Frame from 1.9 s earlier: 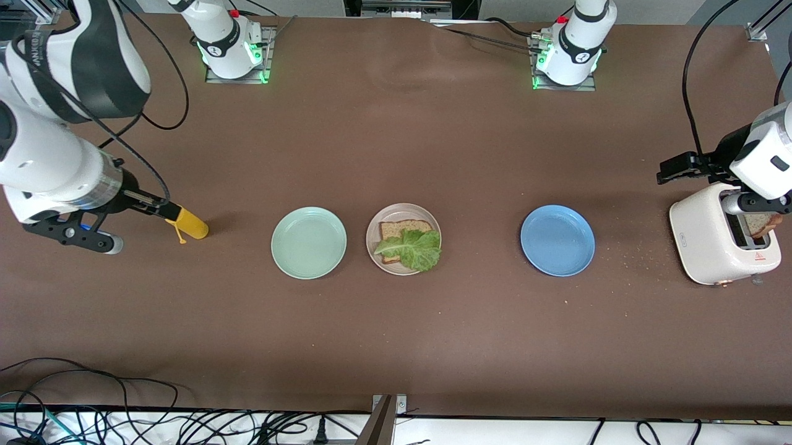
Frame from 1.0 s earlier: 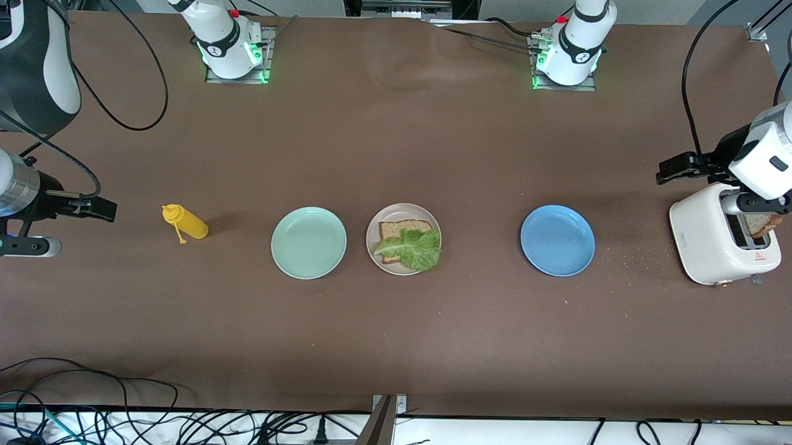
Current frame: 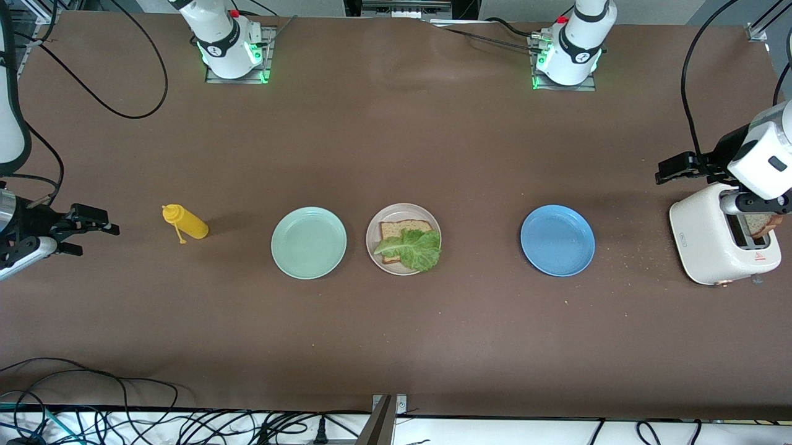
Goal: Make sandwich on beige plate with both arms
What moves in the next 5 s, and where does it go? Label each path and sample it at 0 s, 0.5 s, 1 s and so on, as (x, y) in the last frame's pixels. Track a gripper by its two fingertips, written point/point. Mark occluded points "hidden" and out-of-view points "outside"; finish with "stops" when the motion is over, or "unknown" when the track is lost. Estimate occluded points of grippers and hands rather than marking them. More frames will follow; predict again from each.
yellow mustard bottle: (186, 221) (186, 221) (186, 221) (186, 221) (186, 221) (186, 221) (194, 234) (225, 244) (265, 242) (291, 234) (314, 228)
robot's right gripper: (85, 251)/(118, 232) (112, 250)/(135, 224) (140, 245)/(156, 215) (161, 237)/(170, 205) (172, 238)/(180, 206) (182, 241)/(189, 210) (200, 242)/(204, 228) (232, 254)/(234, 245) (268, 256)/(269, 252) (286, 240)/(287, 236) (315, 225)/(316, 222)

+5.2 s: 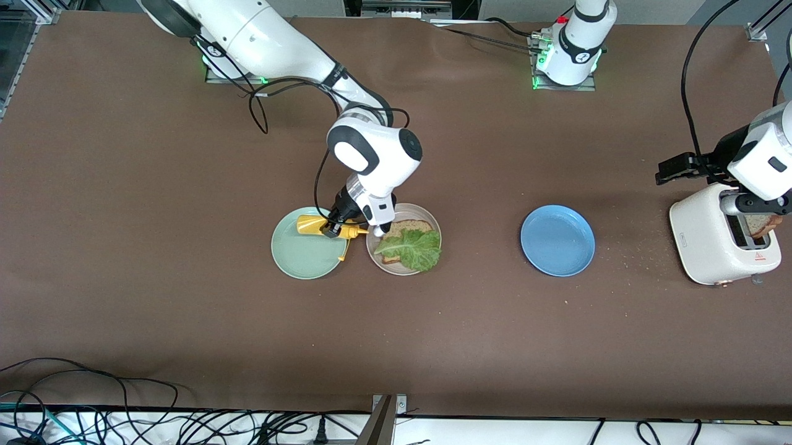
yellow mustard bottle: (327, 226) (339, 225) (329, 231) (283, 246) (202, 258) (175, 255) (174, 244) (175, 239) stops
slice of toast: (759, 211) (759, 211) (759, 211) (759, 211) (759, 211) (759, 211) (759, 211) (759, 211) (759, 211) (743, 204) (725, 195)
robot's left gripper: (658, 179)/(706, 178) (658, 179)/(706, 178) (660, 179)/(707, 178) (665, 188)/(710, 183) (714, 194)/(761, 184) (766, 204)/outside (772, 211)/outside (753, 209)/(789, 205) (762, 205)/(768, 204) (781, 203)/(787, 203) (750, 183)/(753, 183)
robot's right gripper: (321, 232)/(323, 229) (333, 230)/(333, 227) (328, 235)/(329, 233) (274, 250)/(277, 247) (204, 257)/(207, 254) (179, 253)/(181, 249) (186, 243)/(187, 239) (188, 237)/(188, 233) (191, 240)/(191, 236) (190, 247)/(191, 231) (177, 253)/(179, 223)

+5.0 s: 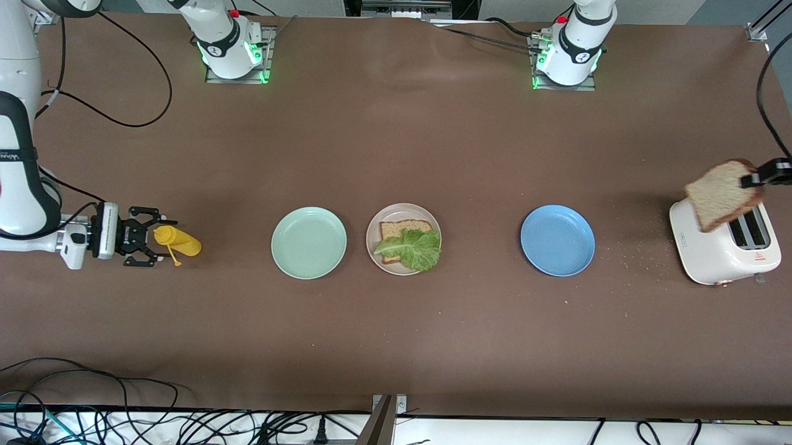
slice of toast: (724, 194) (650, 204) (575, 214) (509, 227) (461, 241) (434, 244) (419, 241) (405, 239) stops
robot's left gripper: (743, 182)/(746, 182) (645, 189)/(646, 190) (577, 204)/(578, 205) (530, 224)/(531, 224) (475, 239)/(476, 239) (448, 238)/(448, 238) (432, 237)/(432, 236) (420, 232)/(421, 232) (420, 232)/(421, 232) (421, 232)/(422, 232) (431, 240)/(437, 240)
robot's right gripper: (175, 253)/(177, 223) (134, 257)/(137, 226) (78, 255)/(93, 222) (70, 234)/(106, 215) (57, 221)/(104, 215) (84, 206)/(132, 207) (70, 208)/(118, 212) (82, 202)/(128, 206) stops

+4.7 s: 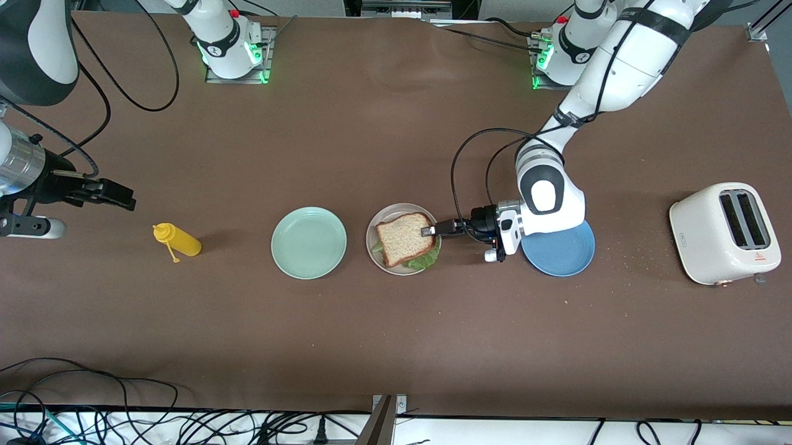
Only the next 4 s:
robot's left gripper: (421, 233)/(425, 234) (435, 241)/(441, 242) (455, 247)/(464, 249) (508, 248)/(528, 253) (566, 237)/(595, 243) (602, 216)/(638, 222) (645, 183)/(689, 186) (664, 167)/(713, 169) (674, 153)/(726, 155)

